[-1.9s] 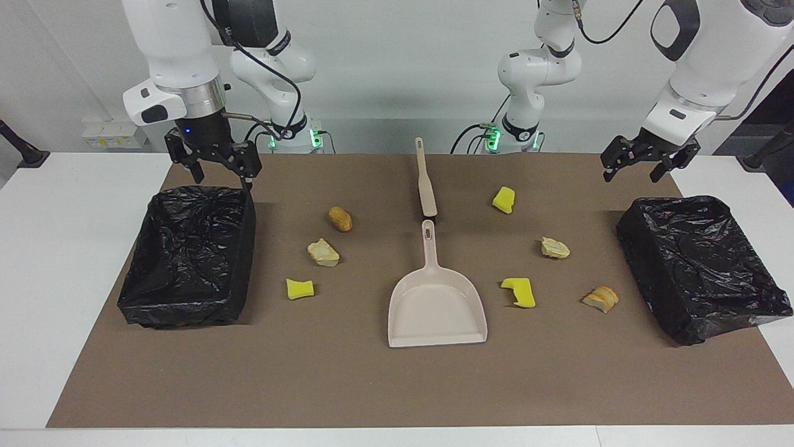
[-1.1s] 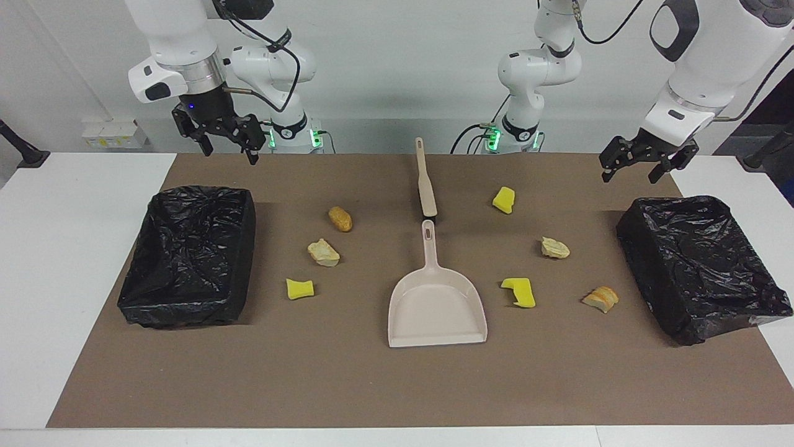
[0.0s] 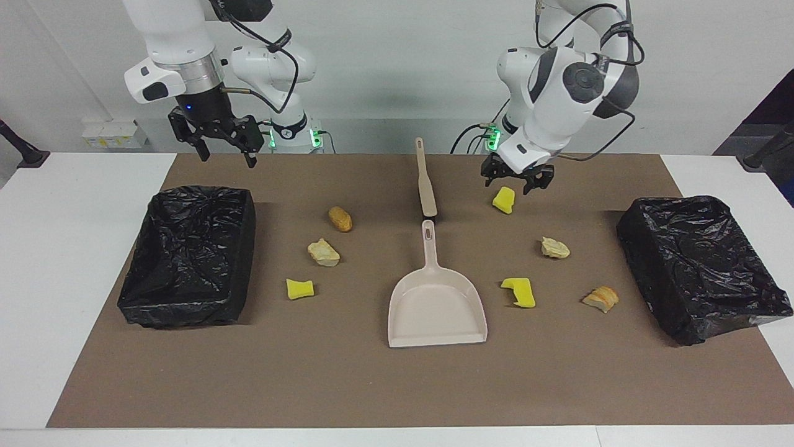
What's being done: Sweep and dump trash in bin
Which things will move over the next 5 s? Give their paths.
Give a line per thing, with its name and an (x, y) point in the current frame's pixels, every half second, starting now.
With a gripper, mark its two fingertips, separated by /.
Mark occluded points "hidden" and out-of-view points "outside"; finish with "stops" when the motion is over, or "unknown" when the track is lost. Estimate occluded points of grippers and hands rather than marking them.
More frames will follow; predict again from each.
beige hand brush: (426, 184) (426, 184) (426, 184) (426, 184) (426, 184) (428, 185) (451, 190) (493, 209) (528, 220) (549, 222) (514, 185)
robot's left gripper: (490, 184)/(525, 192) (440, 185)/(470, 190) (413, 165)/(442, 168) (409, 161)/(435, 163) (412, 164)/(425, 165) (422, 167)/(430, 167) (458, 173)/(467, 172) (520, 200)/(530, 200) (569, 218)/(580, 219) (562, 191)/(570, 197) (537, 168)/(541, 175)
robot's right gripper: (208, 159)/(251, 165) (206, 163)/(250, 169) (208, 163)/(252, 169) (211, 163)/(255, 168) (211, 163)/(255, 168) (211, 166)/(256, 170) (231, 186)/(276, 189) (320, 219)/(362, 221) (386, 224)/(425, 225) (415, 245)/(450, 244) (415, 257)/(447, 256)

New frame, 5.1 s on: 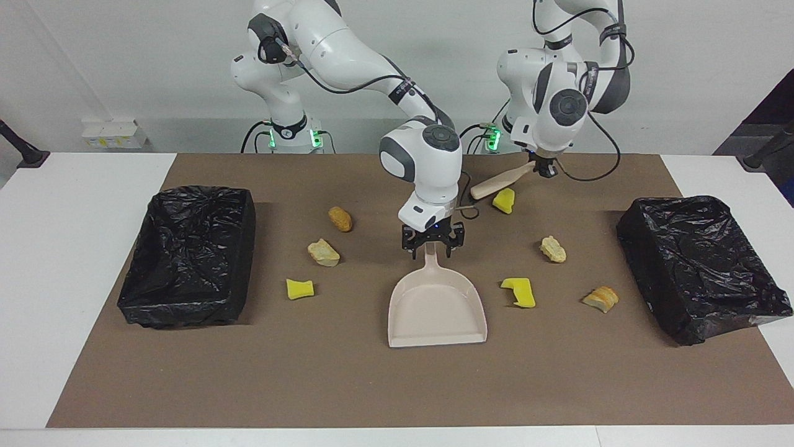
beige dustpan: (435, 299) (435, 299) (435, 286) (421, 275) (408, 269) (411, 271) (418, 272) stops
beige hand brush: (507, 178) (501, 171) (536, 210) (576, 228) (609, 239) (617, 263) (609, 274) (546, 260) (525, 248) (543, 229) (550, 215)
yellow sponge chunk: (504, 199) (504, 199) (529, 238) (535, 242) (533, 236) (533, 236) (533, 236) (523, 228) (519, 223) stops
L-shaped yellow sponge piece: (520, 291) (520, 291) (520, 291) (520, 291) (520, 291) (520, 291) (520, 291) (496, 286) (486, 283) stops
pale bread piece: (553, 250) (553, 250) (559, 254) (561, 256) (561, 256) (561, 256) (561, 256) (538, 244) (529, 240) stops
golden-brown croissant piece: (600, 298) (600, 298) (600, 298) (600, 298) (600, 298) (598, 297) (590, 294) (526, 277) (494, 266) stops
robot's left gripper: (531, 163)/(536, 170) (534, 172)/(539, 178) (559, 204)/(565, 211) (586, 203)/(594, 209) (631, 223)/(641, 227) (629, 247)/(640, 250) (584, 238)/(594, 241) (537, 229)/(546, 232) (523, 219)/(532, 222) (527, 202)/(536, 199) (525, 179)/(533, 175)
robot's right gripper: (415, 257)/(447, 256) (427, 257)/(438, 257) (415, 245)/(427, 242) (387, 244)/(395, 236) (357, 265)/(357, 255) (374, 279)/(372, 269) (379, 277)/(376, 267) (380, 276)/(378, 266) (384, 272)/(382, 262) (382, 273)/(380, 263) (381, 278)/(380, 267)

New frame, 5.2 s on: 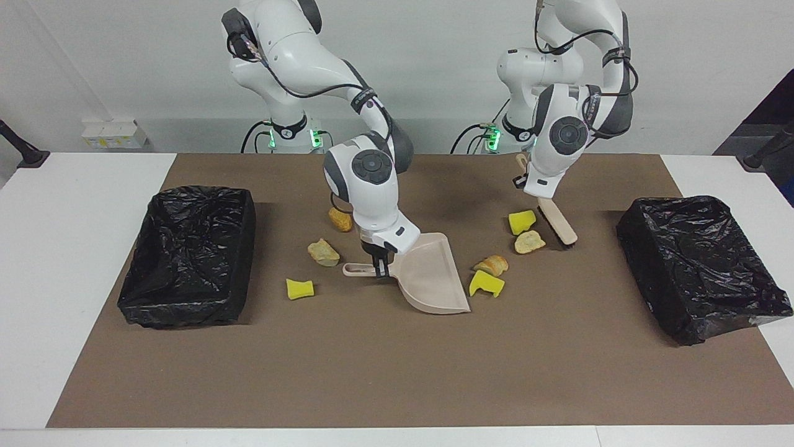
beige dustpan: (423, 273) (427, 279) (428, 278) (428, 278) (427, 278) (423, 279) (423, 278) (424, 277) (415, 279) (349, 273) (249, 250)
beige hand brush: (551, 211) (536, 202) (521, 246) (488, 249) (467, 248) (477, 250) (481, 244) (445, 231) (488, 242) (493, 229) (470, 203)
yellow sponge chunk: (522, 221) (522, 221) (496, 251) (469, 247) (454, 249) (449, 255) (444, 254) (428, 253) (426, 254) (367, 245) (268, 225)
L-shaped yellow sponge piece: (486, 283) (486, 283) (479, 286) (467, 293) (444, 294) (422, 296) (423, 296) (425, 297) (421, 298) (356, 292) (251, 269)
pale bread piece: (530, 242) (530, 242) (511, 272) (475, 270) (452, 271) (433, 275) (433, 277) (435, 278) (429, 277) (368, 268) (270, 247)
golden-brown croissant piece: (491, 264) (491, 264) (480, 267) (449, 258) (430, 256) (419, 258) (415, 264) (409, 273) (401, 275) (337, 268) (238, 247)
robot's left gripper: (516, 179)/(523, 175) (502, 195)/(509, 192) (496, 222)/(504, 219) (471, 223)/(479, 223) (451, 219)/(459, 220) (501, 222)/(510, 222) (474, 213)/(483, 213) (433, 206)/(441, 207) (474, 219)/(482, 218) (490, 205)/(498, 204) (459, 176)/(467, 176)
robot's right gripper: (382, 277)/(382, 267) (385, 275)/(385, 265) (385, 275)/(385, 265) (385, 275)/(385, 265) (379, 278)/(379, 268) (376, 280)/(376, 269) (377, 279)/(377, 268) (378, 279)/(377, 268) (367, 281)/(367, 270) (312, 276)/(314, 264) (189, 262)/(193, 250)

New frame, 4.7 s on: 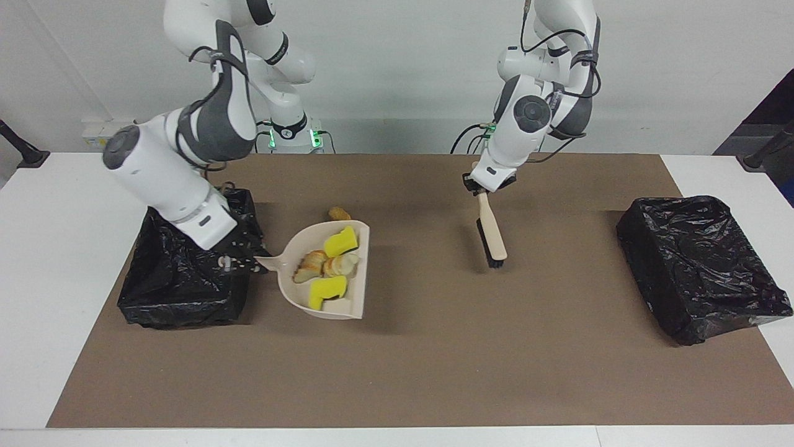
beige dustpan: (321, 269) (215, 241) (174, 230) (167, 238) (165, 232) (154, 224) (142, 216) (166, 221) (220, 236) (275, 253) (354, 288)
beige hand brush: (488, 221) (462, 195) (458, 192) stops
yellow sponge chunk: (341, 241) (234, 217) (192, 207) (186, 216) (197, 214) (214, 221) (217, 224) hidden hidden (216, 221) (216, 221)
L-shaped yellow sponge piece: (328, 289) (216, 260) (172, 248) (164, 256) (177, 251) (191, 265) (197, 271) hidden hidden (197, 269) (197, 269)
pale bread piece: (342, 264) (236, 239) (192, 229) (185, 238) (197, 236) (211, 241) (224, 245) hidden hidden hidden (228, 246)
golden-brown croissant piece: (310, 264) (205, 240) (162, 227) (153, 232) (165, 227) (186, 231) (199, 238) hidden hidden (202, 241) (202, 241)
robot's left gripper: (477, 196)/(486, 195) (451, 171)/(459, 170) (445, 172)/(453, 171) (440, 171)/(453, 170) (450, 187)/(479, 182) (509, 225)/(541, 221) (563, 218)/(600, 218) (592, 197)/(632, 197) stops
robot's right gripper: (272, 272)/(275, 260) (161, 251)/(165, 240) (110, 231)/(115, 221) (103, 233)/(108, 222) (108, 217)/(112, 206) (110, 207)/(116, 196) (81, 177)/(87, 166) (104, 175)/(114, 166) (196, 189)/(210, 184) (277, 216)/(292, 212) (383, 238)/(396, 237)

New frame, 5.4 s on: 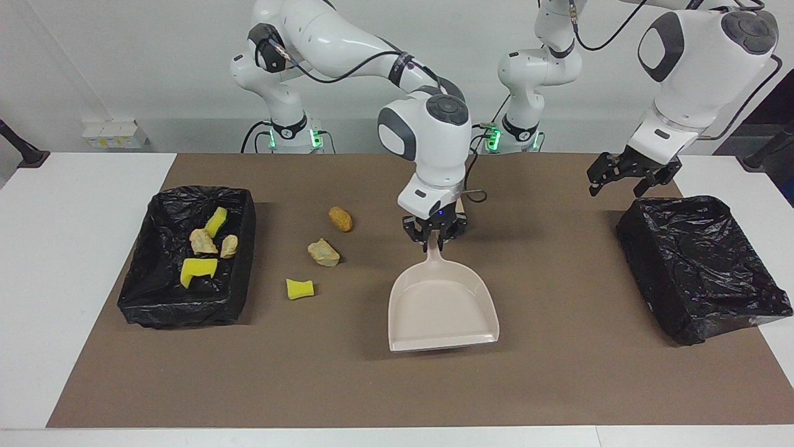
beige dustpan: (442, 303) (460, 301) (478, 299) (478, 299) (478, 299) (478, 299) (478, 299) (478, 299) (478, 299) (475, 300) (496, 306)
robot's left gripper: (595, 193)/(636, 193) (593, 193)/(634, 193) (592, 192)/(633, 193) (591, 192)/(632, 193) (580, 199)/(621, 201) (581, 195)/(622, 197) (551, 207)/(591, 210) (462, 241)/(497, 243) (445, 244)/(474, 245) (453, 247)/(465, 247) (467, 248)/(479, 248)
robot's right gripper: (431, 251)/(444, 250) (459, 252)/(470, 250) (458, 256)/(472, 254) (436, 267)/(466, 265) (329, 248)/(374, 253) (213, 184)/(261, 190) (216, 151)/(263, 153) (222, 148)/(268, 150) stops

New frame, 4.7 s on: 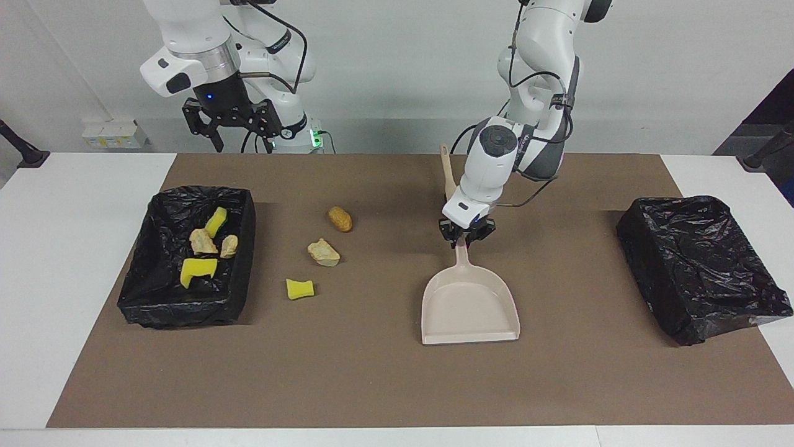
beige dustpan: (469, 300) (509, 309) (537, 312) (549, 308) (558, 298) (563, 284) (567, 274) (562, 272) (559, 271) (551, 272) (526, 275)
beige hand brush: (453, 194) (453, 194) (453, 194) (453, 194) (453, 194) (453, 194) (453, 194) (453, 194) (447, 194) (439, 194) (397, 192)
robot's left gripper: (454, 247)/(465, 247) (486, 246)/(498, 246) (547, 253)/(561, 257) (588, 251)/(600, 259) (610, 249)/(618, 259) (619, 248)/(626, 258) (617, 247)/(623, 257) (613, 247)/(619, 257) (612, 247)/(618, 257) (608, 248)/(614, 258) (584, 254)/(589, 264)
robot's right gripper: (222, 149)/(268, 150) (225, 150)/(272, 149) (226, 150)/(273, 149) (256, 146)/(301, 145) (355, 134)/(396, 137) (426, 144)/(460, 148) (437, 160)/(466, 163) (433, 161)/(460, 164) (442, 165)/(450, 166) (441, 165)/(450, 166) (404, 155)/(414, 157)

